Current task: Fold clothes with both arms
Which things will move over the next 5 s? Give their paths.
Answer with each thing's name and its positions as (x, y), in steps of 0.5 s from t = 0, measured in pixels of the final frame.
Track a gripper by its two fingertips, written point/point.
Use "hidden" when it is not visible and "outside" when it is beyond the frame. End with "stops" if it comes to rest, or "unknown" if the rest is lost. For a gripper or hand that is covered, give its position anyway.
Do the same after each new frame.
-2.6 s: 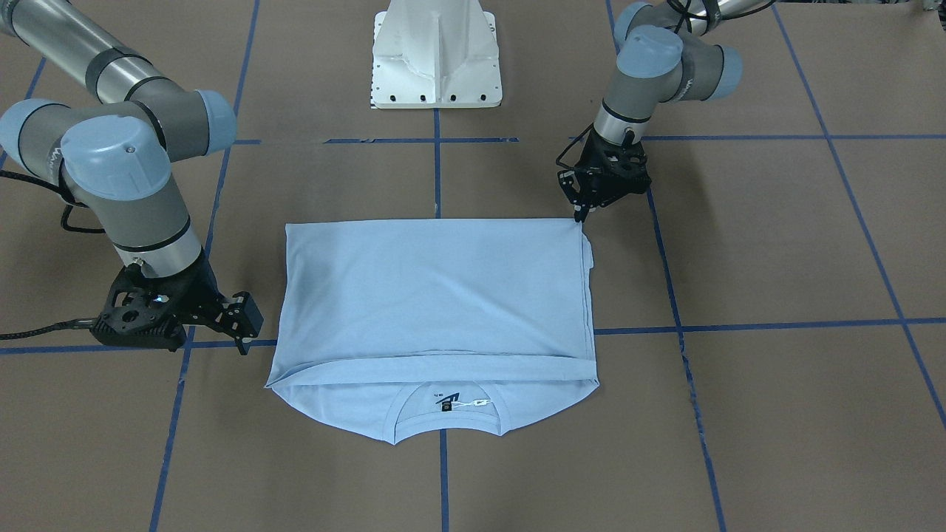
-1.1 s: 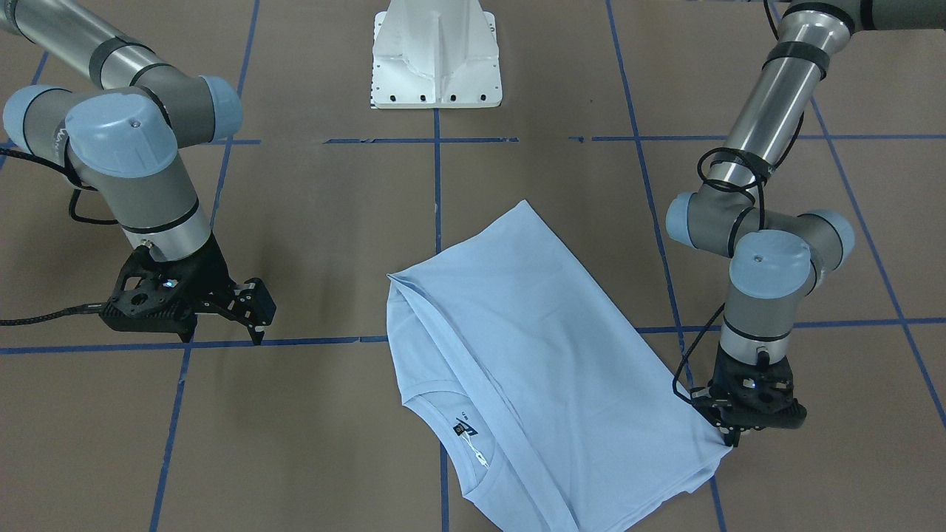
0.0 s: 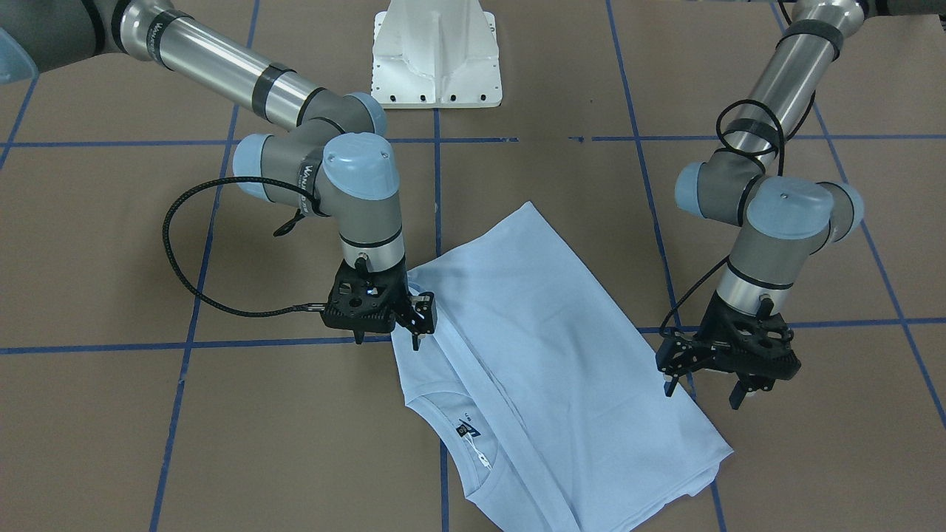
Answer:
light blue T-shirt: (541, 381) (541, 381) (541, 381) (541, 381) (542, 381) (542, 380) (525, 365) (471, 320) (438, 293) (432, 287) (432, 287)
robot's left gripper: (732, 406)/(671, 394) (723, 403)/(663, 391) (720, 401)/(660, 389) (719, 401)/(660, 389) (720, 401)/(660, 389) (719, 401)/(660, 389) (718, 400)/(658, 388) (715, 400)/(656, 387) (712, 399)/(653, 386) stops
robot's right gripper: (416, 346)/(360, 340) (414, 344)/(373, 339) (413, 340)/(381, 335) (410, 340)/(382, 336) (405, 340)/(391, 338) (402, 338)/(400, 338) (387, 305)/(385, 305) (367, 222)/(366, 222) (328, 194)/(326, 194) (346, 182)/(318, 182) (370, 159)/(322, 167)

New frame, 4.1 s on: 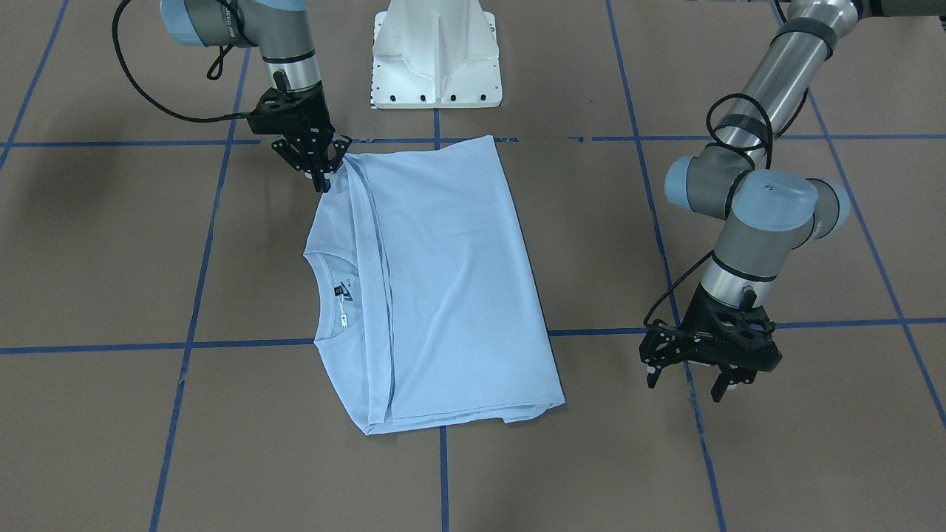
robot's right gripper: (327, 192)/(323, 192) (352, 177)/(318, 179) (372, 155)/(326, 164) (366, 159)/(342, 165) (356, 165)/(350, 167) (345, 168)/(345, 168) (315, 169)/(315, 169) (327, 166)/(314, 166) (354, 168)/(315, 172) (349, 176)/(327, 179) (340, 178)/(337, 179)

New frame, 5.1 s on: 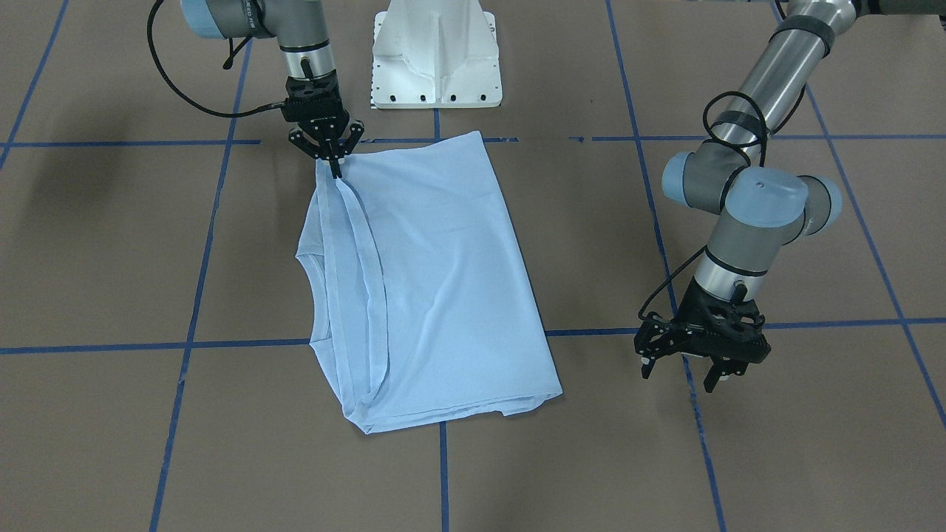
robot's left gripper: (704, 389)/(646, 376) (705, 387)/(648, 374) (705, 385)/(647, 372) (702, 385)/(645, 371) (701, 384)/(644, 371) (701, 384)/(644, 371) (701, 384)/(644, 371) (701, 384)/(644, 371) (701, 384)/(643, 370) (700, 384)/(643, 370) (656, 354)/(602, 342)
robot's right gripper: (339, 178)/(339, 178) (338, 179)/(338, 179) (316, 183)/(316, 183) (323, 182)/(310, 181) (344, 174)/(299, 173) (357, 203)/(307, 205) (356, 218)/(305, 219) (344, 227)/(293, 227) (327, 234)/(275, 234) (302, 244)/(248, 242) (311, 248)/(256, 251)

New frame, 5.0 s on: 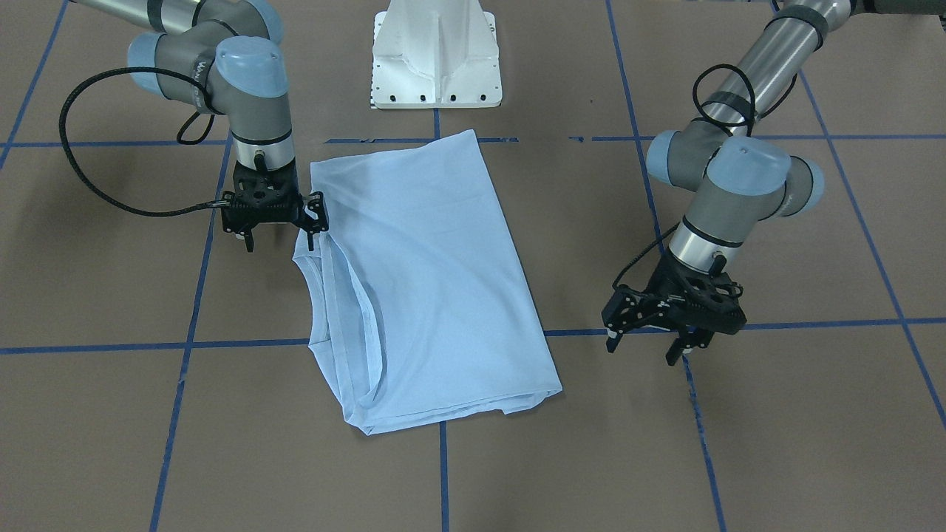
robot's left gripper: (663, 360)/(609, 348) (571, 256)/(526, 243) (520, 183)/(484, 173) (491, 155)/(469, 152) (485, 147)/(464, 145) (480, 140)/(458, 137) (475, 137)/(456, 135) (472, 137)/(457, 136) (471, 139)/(459, 138) stops
robot's right gripper: (310, 249)/(255, 250) (308, 234)/(257, 242) (301, 221)/(254, 231) (300, 222)/(254, 231) (300, 222)/(253, 231) (299, 223)/(253, 232) (299, 224)/(253, 232) stops

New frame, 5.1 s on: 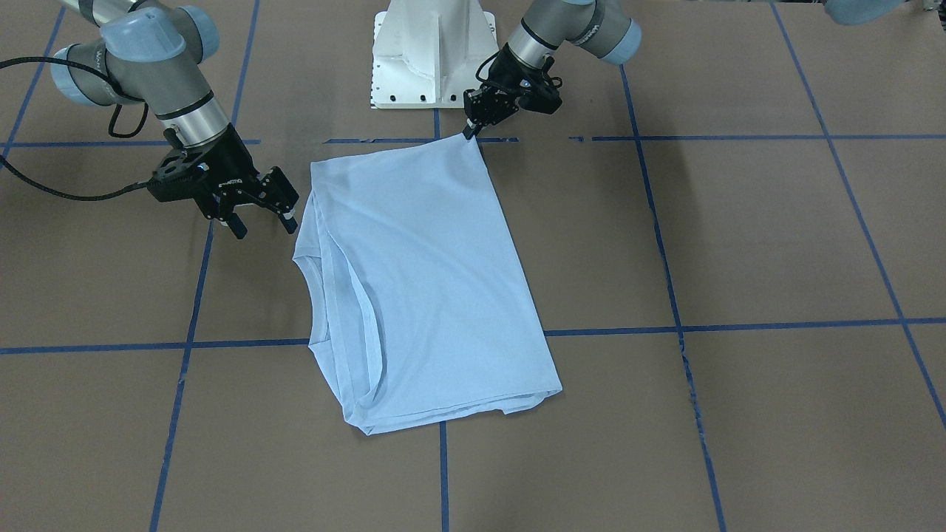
robot's left gripper: (467, 140)/(466, 140) (479, 142)/(479, 142) (495, 134)/(495, 134) stops
robot's right gripper: (293, 232)/(247, 237) (308, 224)/(270, 224) (343, 182)/(310, 179) (366, 162)/(339, 155) (359, 175)/(331, 166) (355, 183)/(328, 174) (357, 183)/(336, 177) (356, 183)/(337, 177) (357, 183)/(335, 176) (355, 184)/(335, 178) (351, 182)/(346, 180)

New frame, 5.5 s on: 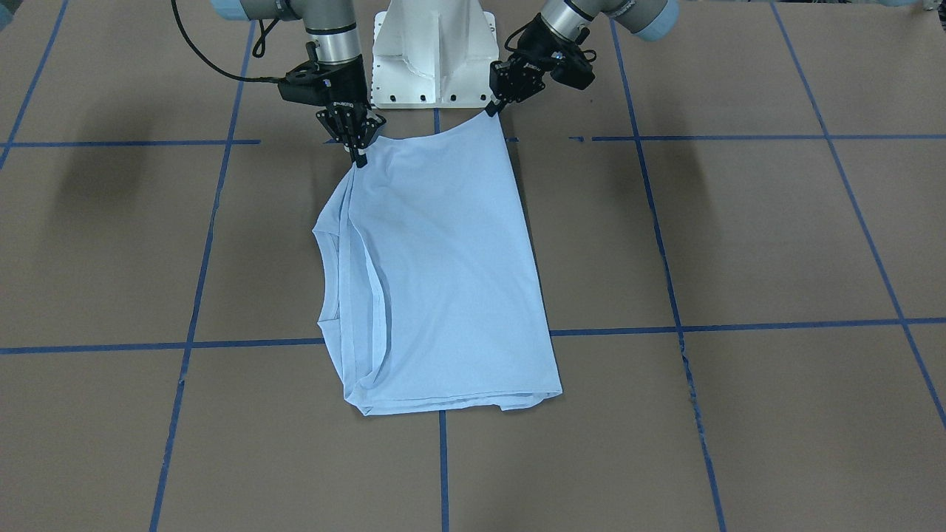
light blue T-shirt: (438, 272) (441, 213) (443, 189) (446, 191) (447, 210) (448, 236) (448, 245) stops
robot's left gripper: (489, 117)/(488, 117) (489, 55)/(489, 55) (500, 14)/(500, 14) (500, 31)/(499, 31) (504, 70)/(503, 69) (502, 156)/(501, 156) (539, 217)/(538, 217) (543, 270)/(542, 270) (547, 279)/(543, 279) (569, 278)/(533, 275) (578, 276)/(527, 269)
robot's right gripper: (362, 168)/(360, 168) (357, 123)/(356, 122) (350, 78)/(348, 78) (364, 120)/(362, 119) (371, 177)/(369, 177) (379, 223)/(377, 223) (396, 265)/(394, 264) (385, 283)/(384, 282) (392, 291)/(369, 282) (427, 273)/(377, 262) (449, 240)/(398, 238)

